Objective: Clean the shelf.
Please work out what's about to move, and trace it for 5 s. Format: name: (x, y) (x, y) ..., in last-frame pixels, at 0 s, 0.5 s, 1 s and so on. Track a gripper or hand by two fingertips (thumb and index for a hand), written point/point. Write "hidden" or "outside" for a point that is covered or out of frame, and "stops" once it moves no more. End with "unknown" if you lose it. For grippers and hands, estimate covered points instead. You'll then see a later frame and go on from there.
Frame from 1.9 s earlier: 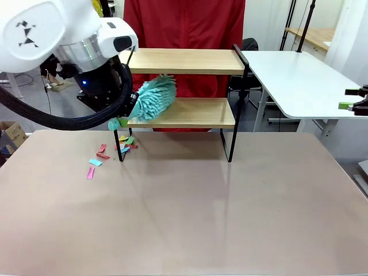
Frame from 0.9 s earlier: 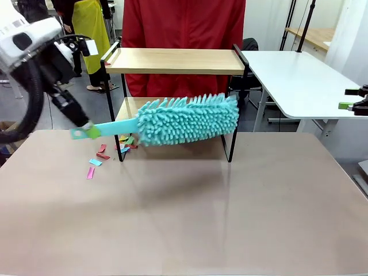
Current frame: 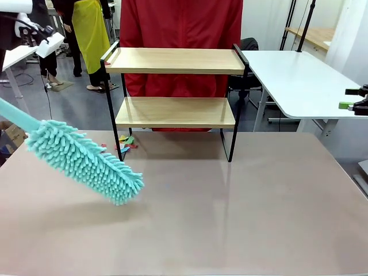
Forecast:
turquoise microfiber duster: (68, 150) (68, 150) (69, 150) (71, 148) (111, 144) (152, 140) (168, 140) (184, 129) stops
robot's left gripper: outside outside outside outside (38, 121)/(40, 118) (75, 139)/(76, 136) (91, 153)/(92, 150) (109, 151)/(109, 147) stops
robot's right gripper: (346, 93)/(340, 105) (346, 93)/(340, 105) (346, 93)/(340, 105) (343, 85)/(338, 97) (318, 61)/(319, 75) (302, 70)/(319, 77) (284, 87)/(304, 93) (268, 96)/(284, 102) (270, 97)/(286, 102) (256, 98)/(269, 105) (254, 93)/(266, 102)

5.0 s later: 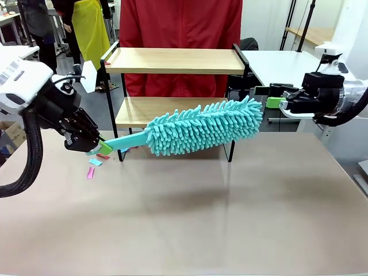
robot's left gripper: (109, 151)/(109, 148) (109, 151)/(109, 148) (109, 151)/(109, 148) (109, 151)/(109, 148) (108, 151)/(108, 148) (108, 152)/(108, 148) (108, 152)/(108, 149) (106, 159)/(107, 142) (100, 152)/(101, 131) (69, 113)/(72, 97) (26, 102)/(33, 85)
robot's right gripper: (254, 93)/(266, 102) (246, 97)/(258, 107) (235, 109)/(246, 119) (228, 114)/(239, 125) (222, 119)/(229, 127) (221, 123)/(227, 129) (222, 125)/(224, 127) stops

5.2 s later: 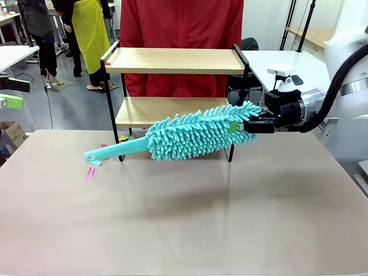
turquoise microfiber duster: (182, 136) (201, 76) (257, 29) (304, 29) (342, 45) (329, 75) (319, 98) stops
robot's right gripper: (223, 127)/(225, 129) (249, 77)/(252, 79) (300, 32)/(300, 33) (358, 40)/(355, 40) outside (344, 94)/(340, 94) (339, 102)/(335, 101) (339, 101)/(335, 101) (339, 101)/(335, 101) (339, 101)/(335, 101) (345, 102)/(332, 101)

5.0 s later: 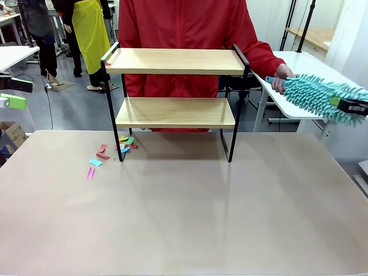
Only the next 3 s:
turquoise microfiber duster: (319, 98) (318, 97) (317, 97) (315, 101) (306, 104) (298, 108) hidden
human hand: (293, 79)/(282, 93) (292, 79)/(281, 93) (290, 79)/(280, 93) (288, 82)/(279, 94) (280, 88)/(271, 98) (273, 94)/(264, 102) outside
robot's right gripper: (345, 102)/(332, 101) (349, 101)/(332, 99) outside outside outside stops

